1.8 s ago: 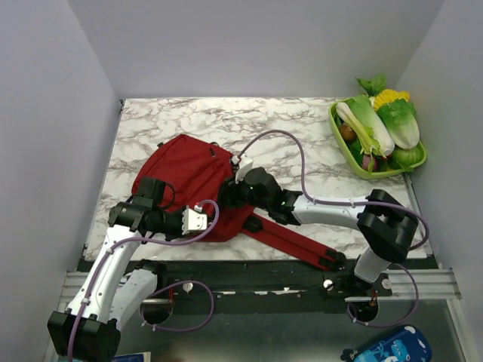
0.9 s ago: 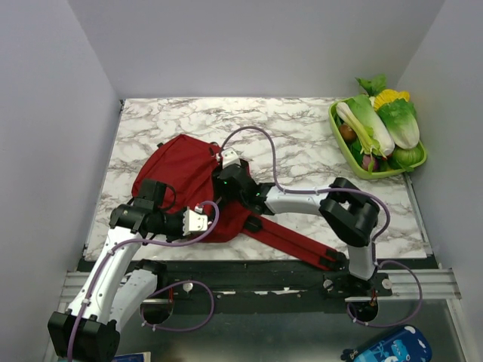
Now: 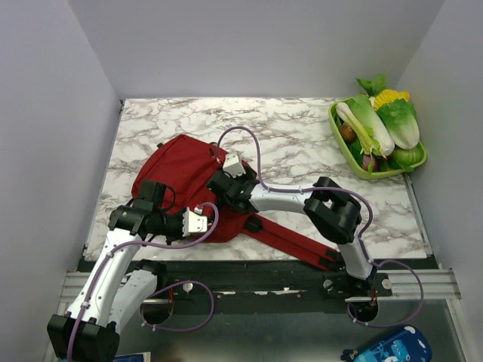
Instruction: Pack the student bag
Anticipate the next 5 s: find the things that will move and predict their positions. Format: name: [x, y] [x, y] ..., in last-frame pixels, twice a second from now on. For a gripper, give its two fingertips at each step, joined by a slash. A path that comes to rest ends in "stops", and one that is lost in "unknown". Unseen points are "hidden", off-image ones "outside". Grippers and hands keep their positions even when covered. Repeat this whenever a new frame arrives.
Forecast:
red backpack: [202, 194] [204, 196] [208, 198] stops
robot's right gripper: [243, 186]/[253, 182] [258, 190]/[258, 190] [256, 208]/[268, 202] [232, 189]/[244, 177] [209, 222]/[213, 209] [203, 227]/[208, 216] [201, 228]/[205, 219] [203, 224]/[203, 223] [203, 223]/[206, 217] [202, 226]/[207, 215] [204, 225]/[207, 219]

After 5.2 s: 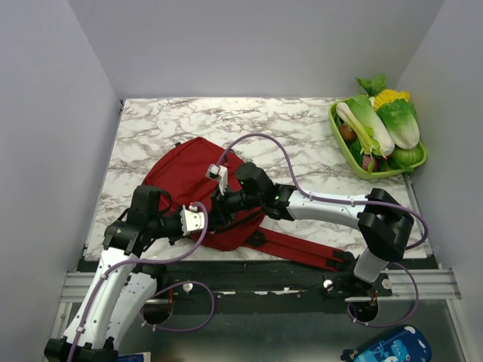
robot's left gripper: [199, 227]/[199, 227] [199, 227]/[199, 227] [199, 228]/[199, 228] [197, 231]/[197, 231] [199, 222]/[200, 230] [236, 220]/[236, 234] [241, 215]/[243, 227] [235, 213]/[239, 230] [237, 216]/[243, 238] [238, 228]/[238, 228] [243, 232]/[243, 232]
robot's right gripper: [203, 226]/[205, 222] [210, 223]/[210, 223] [227, 226]/[227, 226] [244, 209]/[244, 209] [247, 206]/[247, 206] [243, 209]/[243, 209] [244, 210]/[244, 210] [244, 210]/[244, 210] [244, 211]/[244, 211] [246, 209]/[246, 209] [255, 194]/[255, 194]

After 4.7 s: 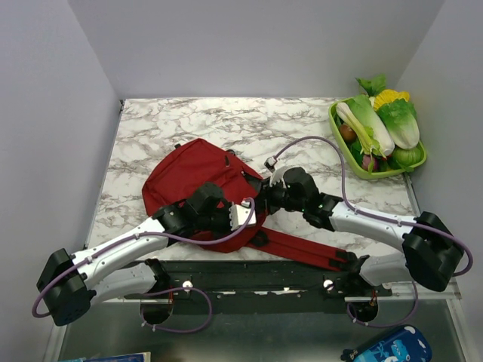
red backpack: [213, 201] [215, 202] [216, 204] [217, 204] [217, 204] [219, 206] [221, 207] [221, 207] [219, 206] [219, 211] [219, 211]
robot's left gripper: [240, 228]/[240, 228] [243, 232]/[243, 232] [247, 225]/[248, 241] [258, 220]/[261, 230] [260, 220]/[260, 221] [262, 236]/[262, 236] [258, 238]/[258, 238] [253, 236]/[253, 236] [245, 227]/[245, 227] [249, 244]/[243, 254] [262, 228]/[258, 256]
robot's right gripper: [250, 202]/[250, 202] [255, 192]/[255, 192] [267, 198]/[267, 198] [263, 199]/[263, 199] [264, 199]/[264, 199] [268, 193]/[268, 193] [269, 188]/[269, 188] [265, 180]/[265, 180] [310, 155]/[310, 155] [291, 172]/[295, 172] [265, 187]/[273, 182]

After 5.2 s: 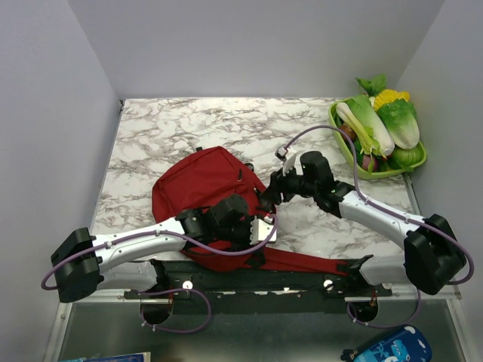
robot's left gripper: [259, 234]/[259, 251] [255, 243]/[255, 244] [252, 246]/[252, 247] stops
robot's right gripper: [261, 195]/[268, 189] [255, 210]/[261, 202] [258, 211]/[259, 209] [258, 208]/[258, 208] [262, 193]/[262, 193] [256, 211]/[261, 205] [261, 212]/[269, 206] [260, 219]/[260, 219] [265, 202]/[265, 202] [264, 193]/[264, 193] [269, 174]/[269, 174]

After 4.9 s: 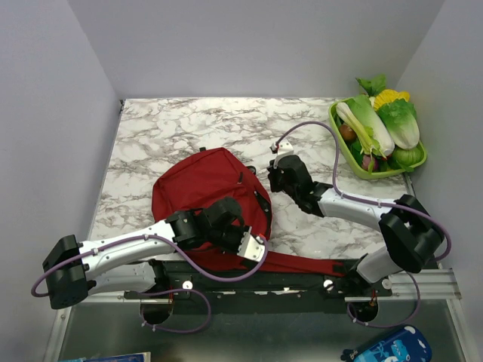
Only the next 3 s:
red backpack: [218, 212] [219, 209] [220, 208] [240, 192] [263, 178] stops
robot's left gripper: [251, 246]/[251, 247] [260, 198]/[261, 226] [236, 153]/[245, 181] [184, 141]/[201, 163] [170, 160]/[189, 178] [166, 149]/[189, 162] [161, 155]/[186, 166]
robot's right gripper: [269, 175]/[269, 175] [263, 179]/[279, 175] [259, 210]/[274, 206] [275, 174]/[275, 174] [283, 149]/[303, 151] [285, 151]/[306, 151] [293, 168]/[314, 166]

